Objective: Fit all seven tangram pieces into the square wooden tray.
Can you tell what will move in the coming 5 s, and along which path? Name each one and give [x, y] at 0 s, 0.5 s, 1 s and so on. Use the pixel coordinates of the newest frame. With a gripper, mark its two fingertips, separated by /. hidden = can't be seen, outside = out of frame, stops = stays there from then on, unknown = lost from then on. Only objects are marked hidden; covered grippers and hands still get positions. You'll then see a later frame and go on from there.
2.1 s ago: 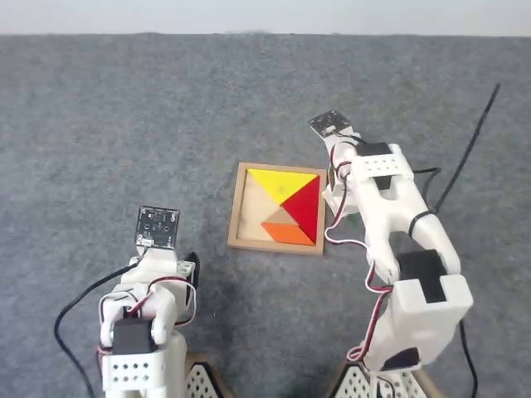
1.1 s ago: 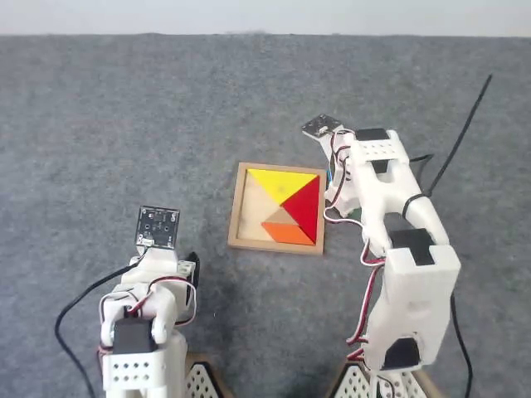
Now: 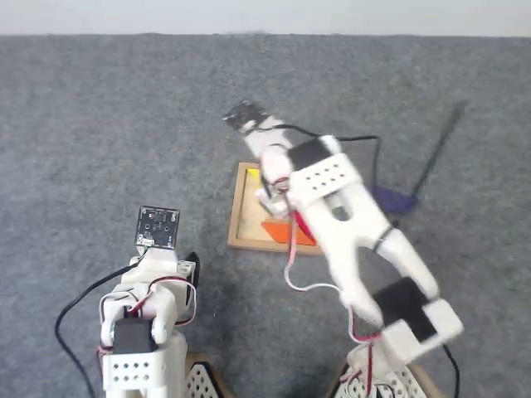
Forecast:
right gripper: [277, 208]/[297, 191] [261, 212]/[281, 194] [253, 213]/[274, 194] [268, 202]/[290, 185] [296, 185]/[319, 170] [337, 186]/[360, 172] [383, 209]/[406, 193] [380, 206]/[402, 191] [374, 206]/[396, 191] [362, 210]/[386, 194] [351, 210]/[377, 196]

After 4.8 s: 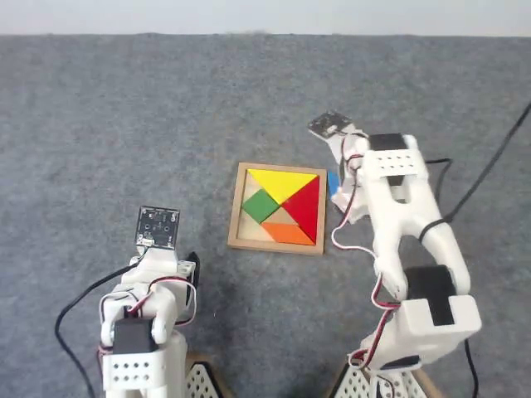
right gripper: [354, 212]/[379, 197] [346, 207]/[374, 195] [350, 207]/[376, 195] [349, 205]/[375, 196] [348, 200]/[375, 197] [350, 200]/[375, 197] [347, 204]/[372, 197] [344, 209]/[369, 197] [348, 207]/[373, 196] [341, 199]/[368, 188] [341, 201]/[369, 191]

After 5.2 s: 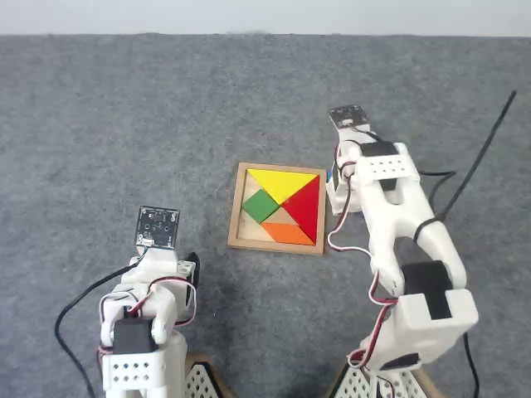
right gripper: [345, 206]/[373, 197] [344, 205]/[372, 196] [344, 207]/[371, 198] [346, 209]/[372, 199] [355, 202]/[380, 197] [346, 195]/[371, 193] [340, 198]/[364, 197] [341, 200]/[364, 199] [330, 203]/[351, 201] [295, 212]/[315, 205] [261, 221]/[280, 209]

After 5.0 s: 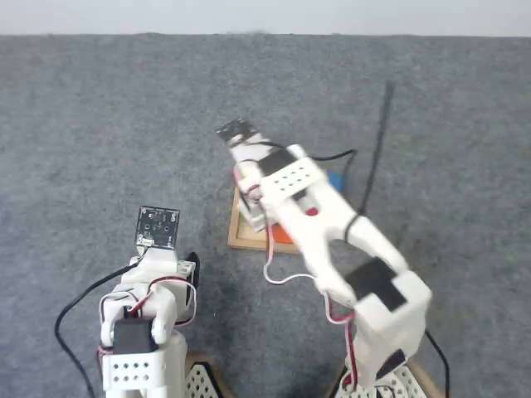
small blue triangle piece: [334, 184] [334, 184] [334, 184] hidden hidden [334, 184] [336, 183] [348, 185] [351, 185] [295, 189] hidden
right gripper: [261, 221]/[280, 209] [248, 229]/[267, 216] [255, 227]/[275, 215] [293, 210]/[314, 200] [331, 193]/[353, 185] [332, 183]/[354, 179] [330, 180]/[347, 178] [341, 181]/[356, 181] [344, 180]/[358, 180] [287, 186]/[302, 183] [251, 197]/[266, 193]

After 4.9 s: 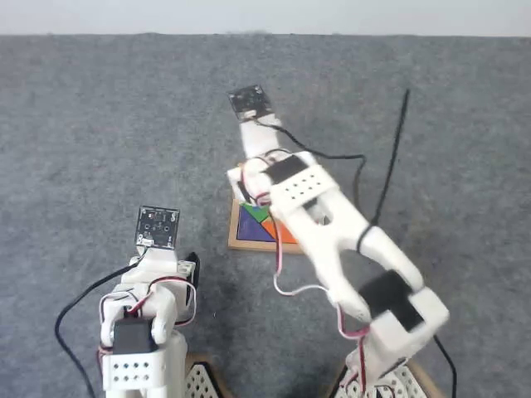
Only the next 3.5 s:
right gripper: [255, 200]/[270, 196] [236, 186]/[251, 182] [241, 186]/[259, 182] [245, 182]/[264, 177] [258, 185]/[278, 180] [307, 216]/[325, 212] [356, 248]/[372, 245] [385, 267]/[401, 265]

